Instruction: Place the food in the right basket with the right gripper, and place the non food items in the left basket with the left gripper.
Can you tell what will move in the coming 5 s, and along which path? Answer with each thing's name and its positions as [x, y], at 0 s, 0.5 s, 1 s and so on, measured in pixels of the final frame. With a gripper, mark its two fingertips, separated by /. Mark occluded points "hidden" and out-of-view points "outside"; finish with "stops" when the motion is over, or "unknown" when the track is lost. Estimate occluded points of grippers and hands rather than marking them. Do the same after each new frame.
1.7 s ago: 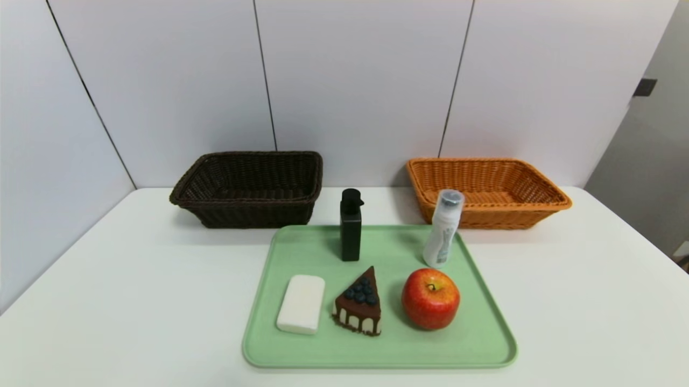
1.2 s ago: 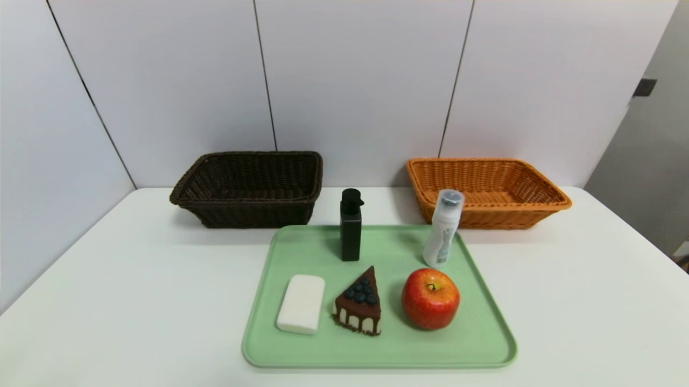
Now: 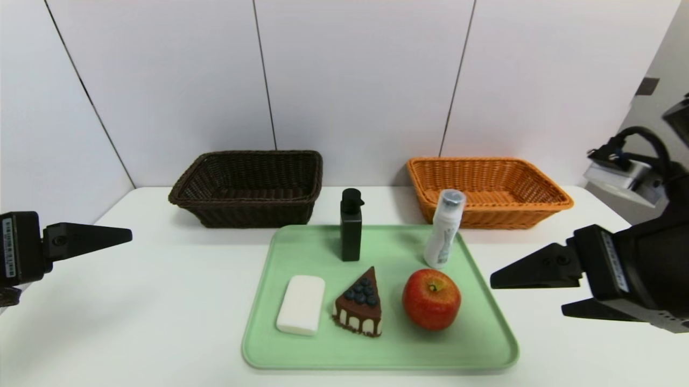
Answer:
red apple: [432, 299] [432, 299] [432, 299] [432, 299] [432, 299] [430, 299] [425, 287] [444, 232] [489, 139] [504, 115] [485, 163]
robot's left gripper: [61, 249]/[128, 234] [87, 248]/[156, 238] [93, 252]/[163, 245] [87, 256]/[157, 250] [88, 256]/[158, 250] [90, 254]/[160, 248] [95, 256]/[163, 251] [96, 255]/[165, 249] [99, 254]/[167, 247] [104, 253]/[170, 247] [105, 257]/[171, 251]
robot's right gripper: [498, 287]/[565, 309] [440, 298]/[513, 304] [420, 296]/[491, 299] [405, 294]/[472, 299] [394, 290]/[456, 296] [395, 298]/[453, 303] [401, 297]/[447, 300] [388, 217]/[437, 229] [462, 51]/[497, 88] [487, 115]/[518, 136] [470, 156]/[498, 172]

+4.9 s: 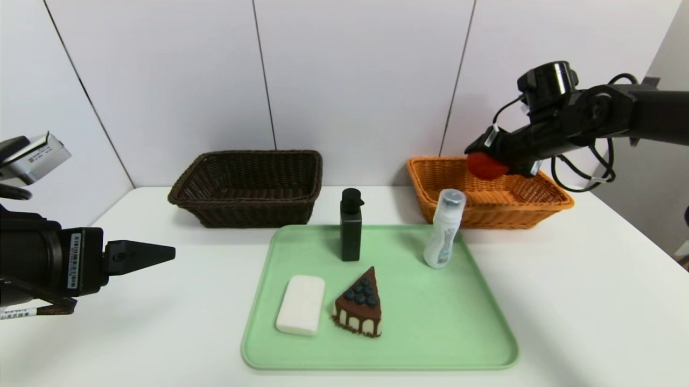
red apple: [488, 160] [471, 178] [471, 190] stops
robot's left gripper: [105, 256]/[171, 250] [108, 258]/[173, 252] [108, 258]/[173, 253] [104, 261]/[170, 253] [90, 277]/[157, 270] [74, 284]/[142, 276] [75, 283]/[142, 278] [84, 283]/[150, 277] [140, 263]/[203, 258] [187, 250]/[251, 255] [249, 234]/[312, 241]
robot's right gripper: [472, 153]/[500, 169] [461, 165]/[491, 182] [467, 147]/[503, 166] [473, 96]/[521, 123] [418, 168]/[487, 216] [375, 217]/[452, 259] [437, 278]/[518, 280] [437, 278]/[509, 268] [462, 288]/[534, 274] [515, 281]/[582, 261] [561, 239]/[634, 234]

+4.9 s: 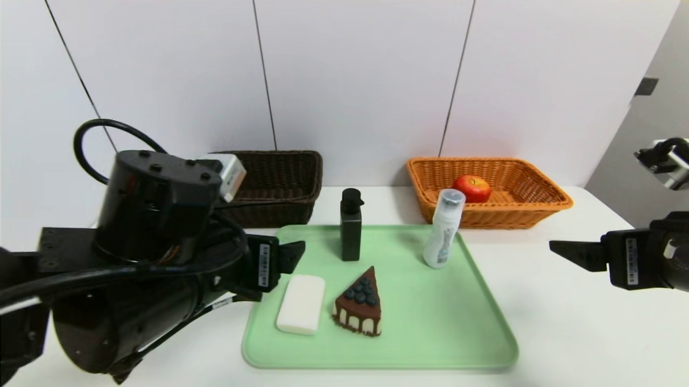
robot's left gripper: [236, 238]/[299, 244] [296, 232]/[359, 236] [331, 233]/[394, 239] [332, 237]/[391, 246] [328, 233]/[385, 243] [323, 230]/[378, 239] [323, 222]/[376, 228] [326, 221]/[376, 227] [324, 219]/[374, 224] [325, 220]/[373, 224] [338, 221]/[357, 223]
robot's right gripper: [554, 249]/[626, 241] [577, 235]/[653, 237] [593, 241]/[667, 248] [589, 241]/[661, 248] [554, 221]/[612, 216] [546, 234]/[602, 225] [546, 238]/[601, 229] [548, 242]/[603, 233] [547, 248]/[602, 238] [546, 252]/[601, 243] [544, 259]/[598, 249]

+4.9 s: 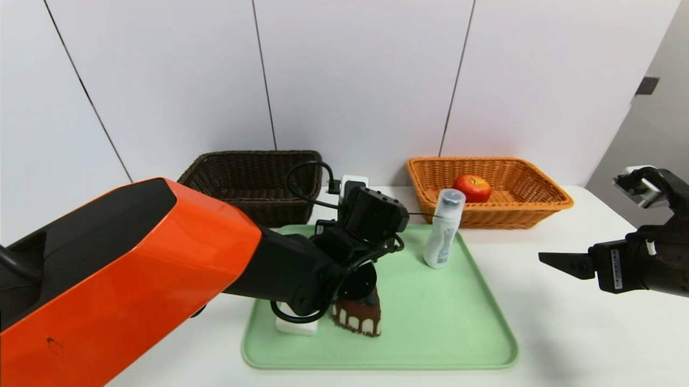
black pump bottle: hidden hidden hidden [242, 125] [221, 155] [221, 172] [222, 179] [223, 179] [226, 183] stops
robot's left gripper: [337, 221]/[359, 223] [340, 213]/[356, 215] [335, 155]/[354, 155] [248, 124]/[266, 122] [211, 156]/[226, 153] [218, 175]/[232, 172] [220, 178]/[234, 176] [218, 175]/[233, 173] [211, 178]/[240, 173] [188, 134]/[231, 130] [199, 142]/[259, 141]

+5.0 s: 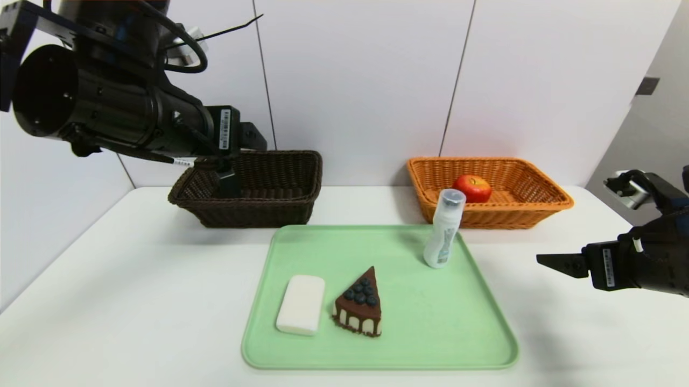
robot's left gripper: [199, 142]/[259, 141] [272, 202]/[341, 216] [275, 245]/[343, 262] [255, 268]/[320, 281] [263, 278]/[323, 293] [271, 275]/[330, 290] [270, 276]/[327, 290] [272, 280]/[329, 293] [271, 282]/[327, 295] [276, 290]/[332, 302] [273, 290]/[329, 301]
robot's right gripper: [542, 259]/[595, 251] [547, 266]/[602, 260] [550, 265]/[606, 262] [548, 272]/[603, 269] [552, 265]/[608, 266] [557, 257]/[613, 258] stops

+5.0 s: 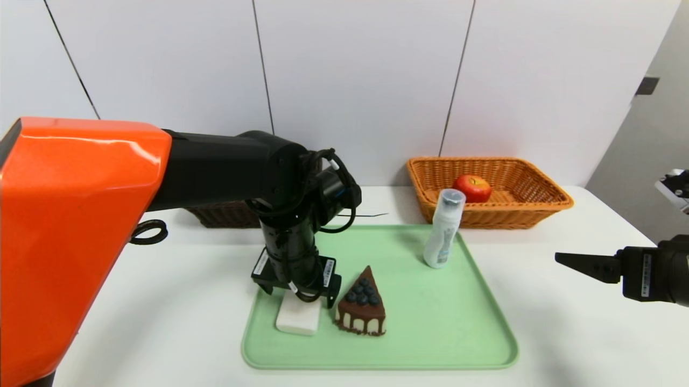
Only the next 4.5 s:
white soap bar: [301, 304] [301, 304] [297, 304] [299, 292] [308, 242] [288, 171] [281, 174] [276, 181] [274, 190] [272, 194]
robot's left gripper: [273, 290]/[329, 301] [274, 291]/[329, 302] [285, 294]/[318, 300] [289, 284]/[320, 290] [298, 236]/[330, 237] [278, 159]/[308, 152] [265, 153]/[290, 145] [262, 168]/[284, 162] [264, 181]/[285, 176] [261, 169]/[292, 161]
robot's right gripper: [560, 259]/[616, 259] [560, 260]/[615, 260] [561, 260]/[616, 261] [561, 261]/[616, 261] [560, 266]/[616, 267] [557, 273]/[612, 274] [563, 250]/[619, 257] [571, 241]/[629, 251] [578, 239]/[637, 249] [583, 247]/[642, 258]

